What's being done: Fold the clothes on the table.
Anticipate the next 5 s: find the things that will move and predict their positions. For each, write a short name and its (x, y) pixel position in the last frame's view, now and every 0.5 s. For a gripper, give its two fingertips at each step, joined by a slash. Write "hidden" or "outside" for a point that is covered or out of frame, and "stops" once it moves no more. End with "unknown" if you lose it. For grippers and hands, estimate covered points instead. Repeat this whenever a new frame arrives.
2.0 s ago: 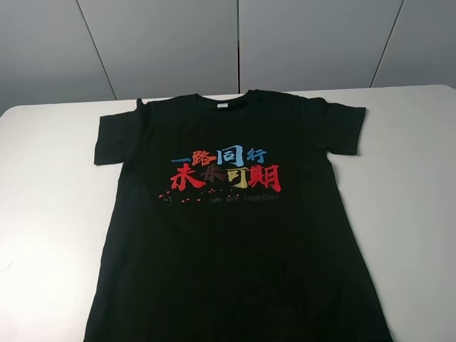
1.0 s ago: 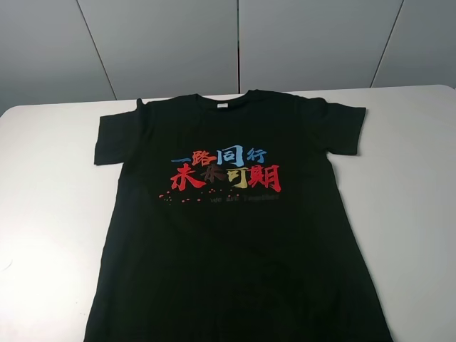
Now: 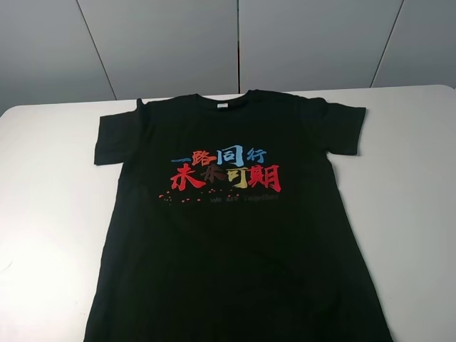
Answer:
left gripper: outside outside (81, 127)/(87, 117) (124, 156)/(130, 147) (134, 173)/(140, 163) (135, 182)/(142, 170) (137, 192)/(143, 178) (137, 187)/(142, 180) stops
right gripper: outside outside (379, 110)/(374, 98) (335, 138)/(330, 128) (326, 151)/(320, 141) (325, 155)/(319, 145) (323, 158)/(318, 148) (324, 160)/(318, 150) (318, 168)/(313, 159) (311, 178)/(305, 168) (306, 184)/(299, 172)

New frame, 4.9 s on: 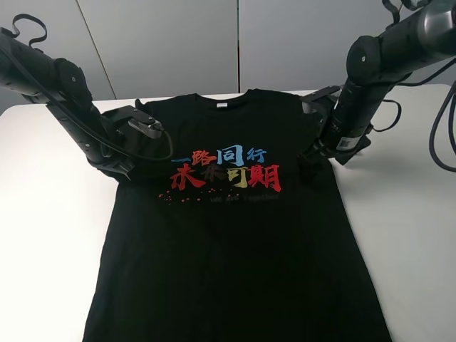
black printed T-shirt: (232, 218) (232, 218) (234, 219) (237, 208) (243, 166) (251, 80) (247, 99) (241, 143) (241, 158) (241, 174) (242, 182)
left gripper: (138, 185)/(141, 180) (138, 185)/(141, 180) (138, 185)/(141, 180) (143, 158)/(147, 153) (147, 141)/(150, 136) outside outside (97, 104)/(101, 98) (109, 124)/(113, 117) (122, 143)/(126, 137) (131, 157)/(135, 151)
right gripper: (306, 184)/(300, 172) (302, 185)/(296, 173) (307, 176)/(303, 171) (307, 152)/(303, 147) (307, 138)/(303, 132) outside outside (396, 141)/(391, 133) (372, 146)/(367, 139) (348, 150)/(344, 144) (334, 159)/(329, 150)

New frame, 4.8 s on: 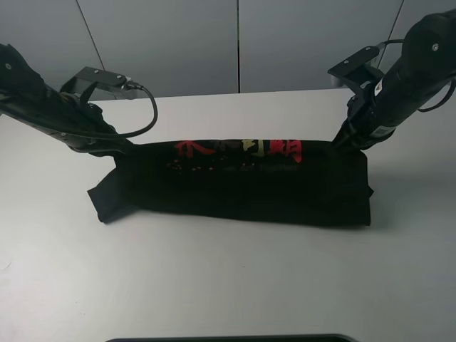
black printed T-shirt: (241, 182) (244, 183) (247, 184) (247, 184) (247, 185) (249, 185) (254, 185) (249, 181) (243, 178) (237, 179) (237, 178)
left gripper: (129, 153)/(133, 148) (134, 161)/(138, 154) (140, 167)/(145, 159) (139, 165)/(144, 157) (139, 164)/(144, 155) (140, 165)/(145, 156) (141, 164)/(146, 155) (141, 162)/(146, 153) (141, 160)/(146, 152) (141, 160)/(146, 152) (164, 148)/(169, 138)
right gripper: (336, 152)/(331, 147) (333, 165)/(327, 154) (330, 177)/(323, 161) (328, 185)/(322, 170) (326, 192)/(321, 180) (323, 177)/(319, 169) (314, 169)/(310, 162) (290, 155)/(286, 148) (259, 149)/(255, 142) (215, 160)/(213, 151) (282, 150)/(280, 138)

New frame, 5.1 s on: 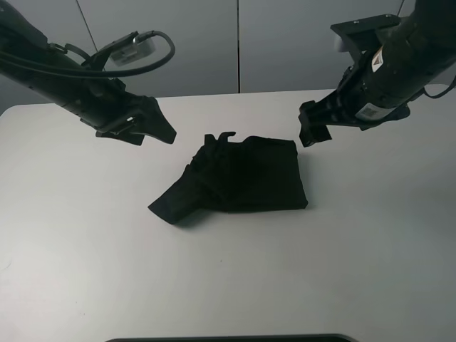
left gripper: (172, 143)/(176, 134) (238, 121)/(244, 112) (216, 143)/(225, 134) (195, 165)/(206, 157) (183, 154)/(192, 146) (156, 87)/(163, 78) (58, 148)/(65, 133) outside outside outside outside
right gripper: (305, 147)/(301, 136) (331, 158)/(326, 146) (330, 157)/(325, 145) (329, 155)/(324, 143) (332, 154)/(327, 142) (348, 132)/(342, 120) outside outside outside outside outside

